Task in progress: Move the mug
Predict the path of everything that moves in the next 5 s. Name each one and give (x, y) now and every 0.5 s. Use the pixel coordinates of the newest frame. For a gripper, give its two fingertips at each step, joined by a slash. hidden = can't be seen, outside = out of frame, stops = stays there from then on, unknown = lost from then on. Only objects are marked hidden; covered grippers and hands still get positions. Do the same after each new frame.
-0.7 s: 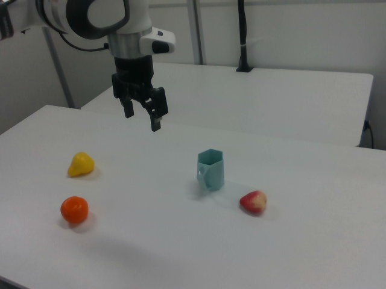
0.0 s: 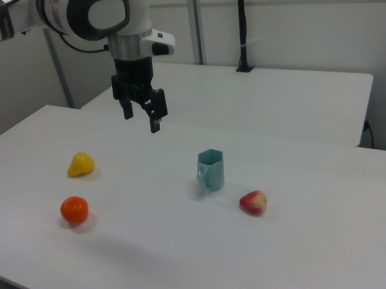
teal hexagonal mug: (210, 170) (210, 170) (210, 170) (210, 170) (210, 170) (210, 170) (210, 170) (211, 170) (211, 170) (210, 167) (206, 158)
gripper: (156, 131)/(132, 119) (156, 135)/(132, 122) (191, 146)/(167, 134) (207, 163)/(181, 153) (219, 181)/(193, 173) (214, 184)/(191, 177) (213, 184)/(195, 178) (211, 184)/(197, 180) (205, 185)/(198, 182) (205, 184)/(198, 182) (207, 171)/(200, 168)

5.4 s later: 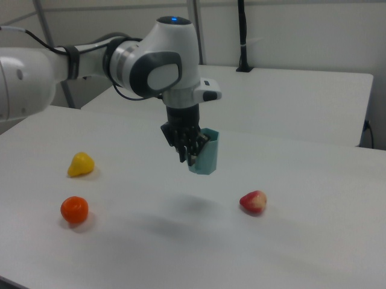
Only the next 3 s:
teal hexagonal mug: (203, 151) (179, 171) (154, 190) (142, 202) (141, 205) stops
gripper: (193, 164)/(186, 162) (148, 182)/(141, 179) (135, 208)/(128, 205) (131, 215)/(124, 212) (137, 218)/(122, 212) (141, 203)/(114, 193) (167, 165)/(142, 153)

